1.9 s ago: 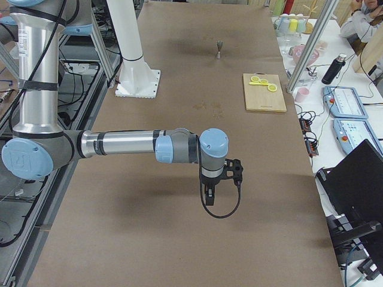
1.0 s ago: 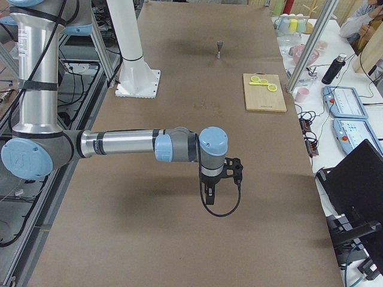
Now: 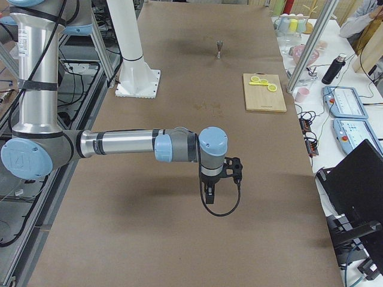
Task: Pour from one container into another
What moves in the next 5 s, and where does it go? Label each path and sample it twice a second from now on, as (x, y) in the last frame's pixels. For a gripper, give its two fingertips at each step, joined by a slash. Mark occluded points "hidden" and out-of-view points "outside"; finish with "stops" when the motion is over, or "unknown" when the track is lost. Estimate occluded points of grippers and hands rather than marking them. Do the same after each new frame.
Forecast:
robot's left gripper: outside/(214, 0) outside/(215, 1) outside/(215, 1) outside/(215, 1) outside/(215, 2) outside/(216, 1) outside/(217, 0) outside outside/(222, 4) (216, 7)/(221, 11) (213, 18)/(218, 22)
robot's right gripper: (208, 179)/(209, 200) (208, 176)/(210, 197) (209, 175)/(212, 196) (218, 167)/(223, 187) (232, 155)/(242, 173) (238, 146)/(251, 161) (237, 139)/(253, 152) (227, 135)/(243, 145) (217, 135)/(234, 143) (213, 140)/(230, 147) (216, 142)/(233, 148)

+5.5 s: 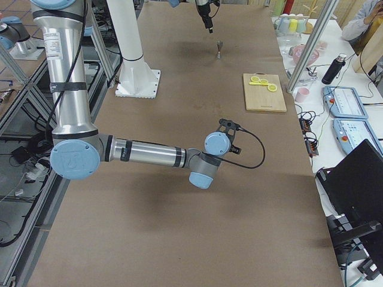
robot's left gripper: (207, 29)/(211, 34) (200, 39)/(202, 45) (201, 42)/(203, 48) (206, 44)/(208, 50) (209, 44)/(211, 50) (211, 46)/(214, 52) (214, 48)/(216, 54) (218, 47)/(220, 53) (220, 48)/(222, 54) (222, 49)/(223, 53) (224, 49)/(224, 51)
robot's right gripper: (217, 142)/(234, 149) (212, 139)/(230, 145) (206, 142)/(224, 147) (205, 144)/(222, 149) (204, 145)/(221, 149) (206, 146)/(223, 150) stops

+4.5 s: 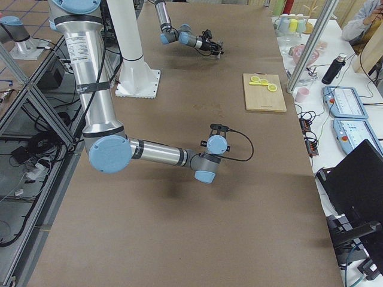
steel jigger: (219, 50) (223, 47) (227, 44) (231, 42) (236, 48) (232, 59) (227, 61) (221, 60) (210, 69) (205, 68) (208, 65)
robot's left gripper: (222, 49)/(223, 53) (224, 49)/(225, 51) (229, 44)/(229, 46) (238, 44)/(237, 47) (242, 50)/(241, 52) (237, 63)/(235, 65) (231, 65)/(230, 67) (226, 64)/(224, 66) (214, 73)/(211, 75) (208, 74)/(206, 76) (212, 68)/(209, 70)
robot's right gripper: (207, 145)/(223, 148) (208, 144)/(223, 147) (209, 145)/(224, 148) (210, 145)/(223, 147) (210, 145)/(223, 147) (210, 145)/(222, 147) (212, 146)/(221, 147) (213, 144)/(221, 145) (214, 135)/(223, 136) (217, 120)/(226, 122) (219, 106)/(228, 108)

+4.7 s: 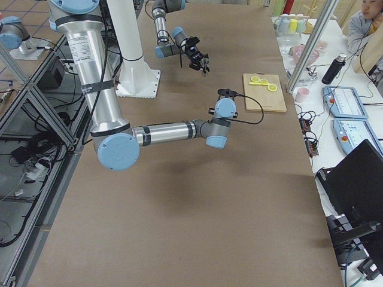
steel jigger: (205, 67) (210, 64) (215, 62) hidden hidden hidden hidden hidden hidden hidden (223, 65)
small clear glass cup: hidden hidden hidden (215, 86) (215, 82) (216, 79) (218, 76) (219, 74) (221, 71) (223, 68) (225, 65)
robot's left gripper: (209, 71)/(206, 73) (213, 68)/(210, 70) (222, 65)/(220, 67) (228, 64)/(225, 66) (229, 66)/(226, 68) stops
robot's right gripper: (218, 114)/(227, 116) (219, 103)/(228, 105) (215, 95)/(224, 97) (212, 87)/(220, 88) (210, 85)/(219, 85) (212, 81)/(221, 81) (213, 80)/(222, 81) (215, 79)/(224, 79) (217, 73)/(226, 74) (218, 67)/(227, 68) (220, 67)/(229, 68)

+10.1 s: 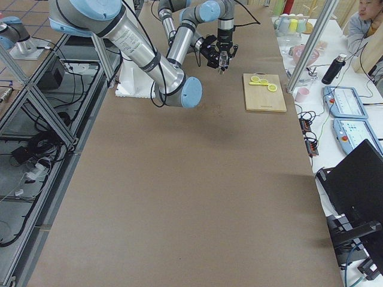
steel jigger: (223, 65) (223, 65) (223, 65) (223, 65) (223, 65) (223, 65) (223, 64) (223, 64) (223, 64) (225, 60) (227, 51)
small clear glass cup: (223, 59) (223, 60) (223, 60) (224, 61) (225, 61) (226, 60) (227, 59) (230, 63) (233, 68) (235, 70) hidden
robot's left gripper: (228, 68)/(225, 70) (228, 68)/(225, 70) (228, 68)/(225, 70) (228, 68)/(225, 70) (227, 68)/(225, 70) (228, 68)/(225, 70) (228, 67)/(225, 69) (228, 67)/(225, 69) (228, 67)/(225, 69) (230, 64)/(228, 66) (236, 55)/(233, 57)
robot's right gripper: (219, 65)/(228, 65) (218, 65)/(227, 65) (218, 66)/(227, 66) (219, 66)/(228, 67) (221, 67)/(229, 67) (222, 66)/(230, 66) (223, 62)/(231, 62) (225, 61)/(234, 62) (228, 70)/(237, 71) (232, 80)/(241, 81) (233, 89)/(242, 89)

